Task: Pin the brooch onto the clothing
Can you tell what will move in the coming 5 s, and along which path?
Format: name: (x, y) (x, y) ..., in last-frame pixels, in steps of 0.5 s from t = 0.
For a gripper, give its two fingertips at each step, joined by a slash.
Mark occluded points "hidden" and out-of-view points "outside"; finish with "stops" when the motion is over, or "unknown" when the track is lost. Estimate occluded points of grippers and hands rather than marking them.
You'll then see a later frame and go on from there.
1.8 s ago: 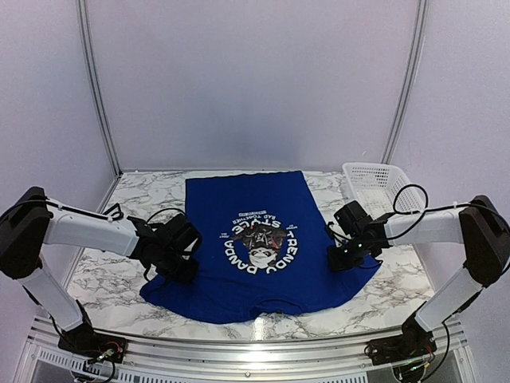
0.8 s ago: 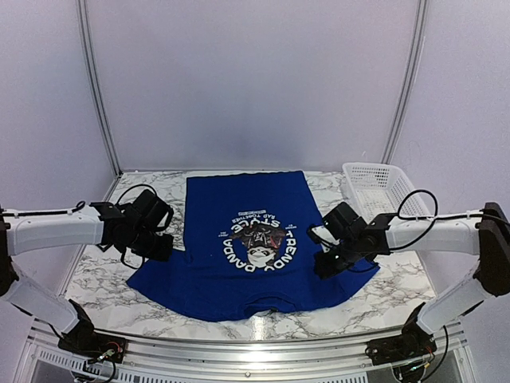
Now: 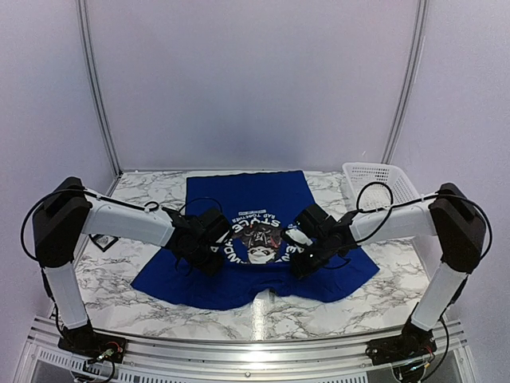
blue printed T-shirt: (252, 248) (251, 246) (251, 248) (254, 259) (255, 259) (255, 259) (255, 258) (254, 258) stops
robot's left gripper: (209, 263)/(213, 266) (231, 258)/(236, 263) (228, 287)/(232, 291) (216, 299)/(221, 308) (247, 323)/(245, 336) (249, 320)/(247, 334) (247, 323)/(247, 323) (244, 336)/(243, 336) (233, 326)/(233, 326) (253, 317)/(251, 331) (265, 324)/(262, 334)
robot's right gripper: (293, 272)/(293, 272) (275, 265)/(275, 265) (276, 289)/(276, 289) (284, 315)/(284, 315) (274, 281)/(274, 281) (267, 280)/(267, 280) (267, 278)/(267, 278) (263, 271)/(263, 271) (280, 261)/(284, 259) (300, 301)/(306, 298) (299, 313)/(306, 309)

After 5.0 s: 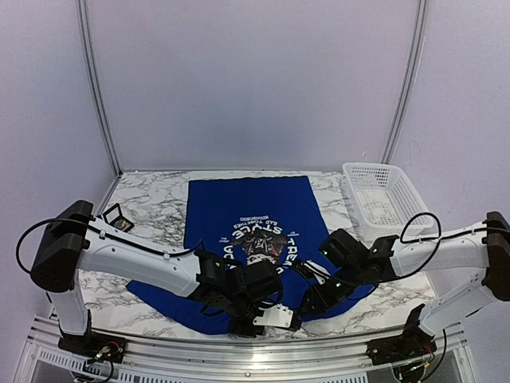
robot's left gripper: (265, 324)/(262, 334) (265, 305)/(264, 316) (270, 298)/(268, 314) (277, 305)/(277, 314) (273, 313)/(273, 313) (271, 291)/(272, 302) (290, 306)/(287, 320) (285, 310)/(283, 319) (283, 321)/(283, 322) (280, 330)/(280, 331) (277, 319)/(272, 337)
robot's right gripper: (299, 313)/(306, 309) (296, 317)/(300, 315) (301, 304)/(301, 304) (303, 315)/(303, 315) (306, 318)/(307, 318) (301, 304)/(305, 303) (301, 300)/(306, 299) (301, 299)/(305, 298) (301, 282)/(307, 280) (298, 260)/(305, 257) (297, 249)/(304, 246)

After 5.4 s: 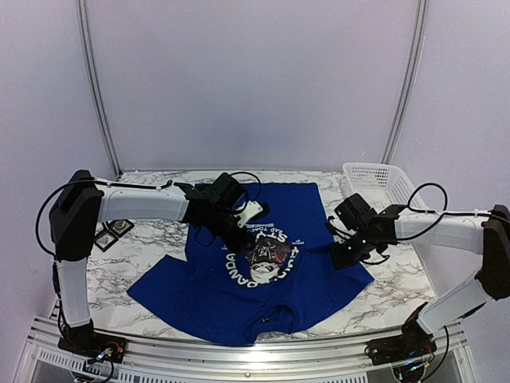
blue printed T-shirt: (249, 266) (246, 260) (242, 253) stops
robot's left gripper: (245, 238)/(254, 249) (207, 219)/(220, 226) (198, 210)/(213, 217) (196, 200)/(211, 209) (188, 212)/(203, 221) stops
robot's right gripper: (334, 261)/(334, 261) (347, 284)/(347, 284) (344, 287)/(344, 287) (350, 256)/(352, 256) (344, 260)/(348, 260) (322, 259)/(322, 259) (281, 279)/(290, 275) (298, 260)/(309, 257) (294, 264)/(304, 261) (311, 262)/(311, 262) (351, 258)/(351, 258)

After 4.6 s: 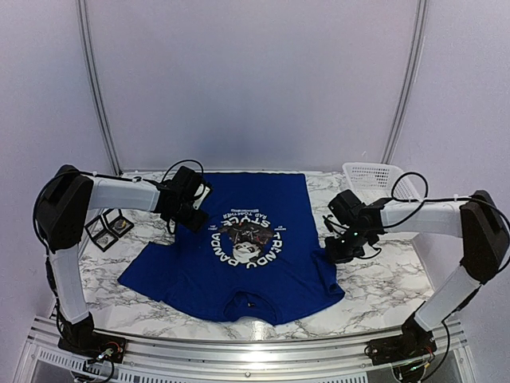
blue printed T-shirt: (240, 255) (243, 255) (245, 255) (246, 255) (246, 254) (247, 254) (247, 253) (247, 259) (248, 269) stops
robot's left gripper: (186, 213)/(202, 224) (186, 214)/(201, 225) (186, 214)/(201, 225) (184, 210)/(200, 220) (150, 238)/(167, 244) (142, 239)/(159, 243) (183, 253)/(199, 260) (185, 301)/(201, 311) (178, 311)/(197, 324) (181, 255)/(203, 266) (153, 230)/(184, 234)
robot's right gripper: (331, 260)/(331, 260) (354, 260)/(354, 260) (358, 250)/(360, 250) (349, 236)/(352, 235) (338, 249)/(338, 249) (336, 240)/(336, 240) (286, 263)/(286, 263) (283, 318)/(283, 318) (292, 304)/(293, 303) (314, 240)/(316, 240) (298, 240)/(323, 235)

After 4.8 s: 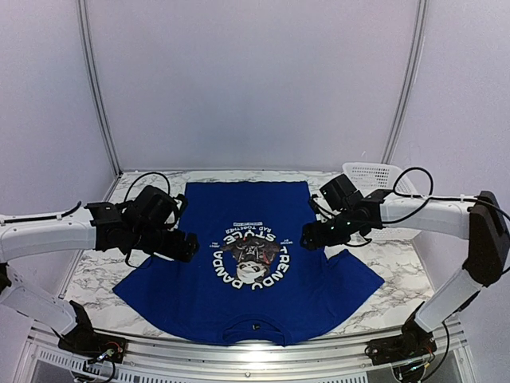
robot's left gripper: (168, 238)/(197, 247) (118, 228)/(148, 221) (110, 223)/(130, 217) (111, 225)/(129, 219) (109, 225)/(127, 218) (115, 223)/(129, 216) (118, 223)/(133, 219) (126, 230)/(141, 228) (123, 230)/(141, 228) (120, 228)/(139, 227) (117, 223)/(135, 222)
robot's right gripper: (302, 243)/(324, 239) (290, 227)/(316, 219) (276, 217)/(300, 207) (277, 227)/(300, 214) (281, 227)/(304, 213) (283, 227)/(306, 213) (285, 229)/(307, 214) (285, 230)/(308, 215) (286, 231)/(309, 216) stops

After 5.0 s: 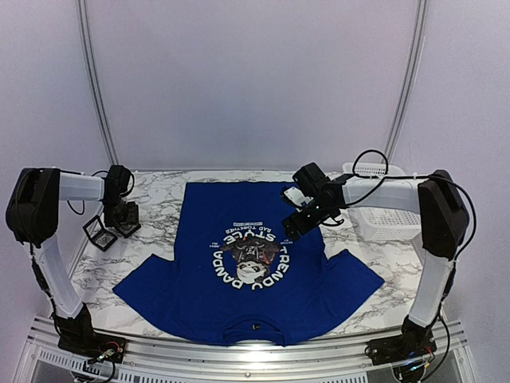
round brooch: (127, 227) (127, 227) (130, 229) (129, 229) (127, 230) (125, 230) (124, 227) (153, 209) (223, 181) (250, 182) (261, 181)
robot's left gripper: (117, 224)/(135, 222) (122, 223)/(137, 222) (131, 225)/(141, 224) (134, 225)/(138, 224) (129, 223)/(131, 223) (124, 223)/(124, 223) (125, 222)/(125, 222) (139, 210)/(139, 210) (226, 173)/(226, 173) (253, 175)/(253, 175) (257, 175)/(257, 175)
robot's right gripper: (288, 234)/(310, 218) (288, 234)/(311, 219) (289, 237)/(311, 221) (289, 239)/(311, 223) (289, 239)/(311, 224) (287, 240)/(309, 224) (287, 240)/(309, 224) (285, 233)/(307, 218) (274, 179)/(285, 157) (277, 182)/(274, 166) (270, 187)/(268, 181)

